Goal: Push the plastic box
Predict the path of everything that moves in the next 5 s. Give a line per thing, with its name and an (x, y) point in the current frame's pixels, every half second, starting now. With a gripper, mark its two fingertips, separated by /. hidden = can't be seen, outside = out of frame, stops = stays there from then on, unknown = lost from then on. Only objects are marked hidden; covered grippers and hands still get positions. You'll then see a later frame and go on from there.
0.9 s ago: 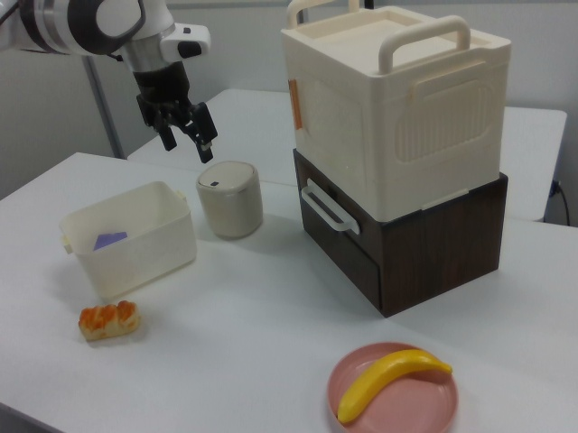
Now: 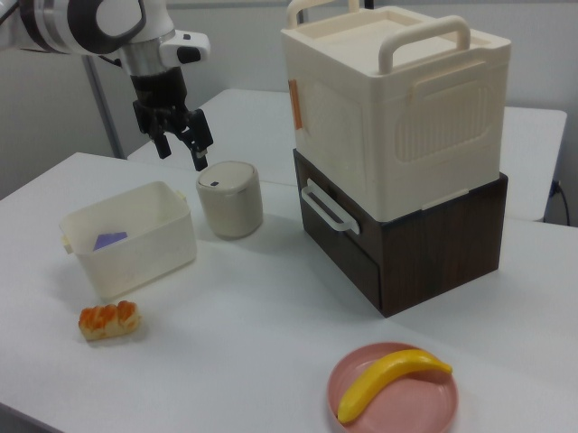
white plastic box: (132, 239) (132, 239) (132, 239) (132, 239) (132, 239) (132, 239) (132, 239) (132, 239) (132, 239) (129, 234) (125, 225)
gripper: (202, 169)/(169, 158) (200, 166)/(167, 155) (200, 166)/(167, 155) (201, 166)/(167, 155) (203, 182)/(157, 181) (200, 213)/(151, 225) (184, 247)/(139, 264) (187, 256)/(145, 274) (190, 253)/(151, 272) (180, 247)/(141, 267) (167, 236)/(130, 257)

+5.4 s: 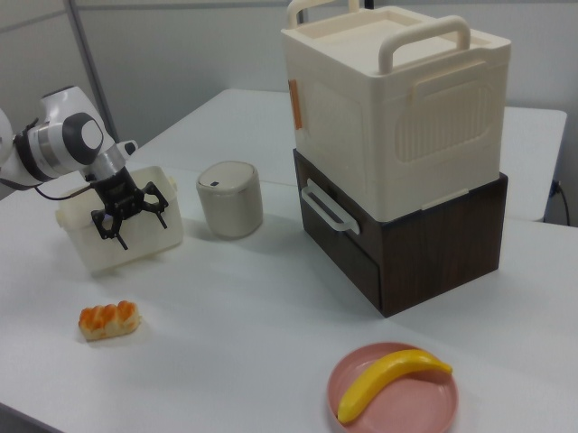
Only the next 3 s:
gripper: (164, 229)/(128, 248) (165, 209)/(131, 229) (169, 181)/(130, 201) (175, 158)/(140, 154) (197, 163)/(166, 151) stops

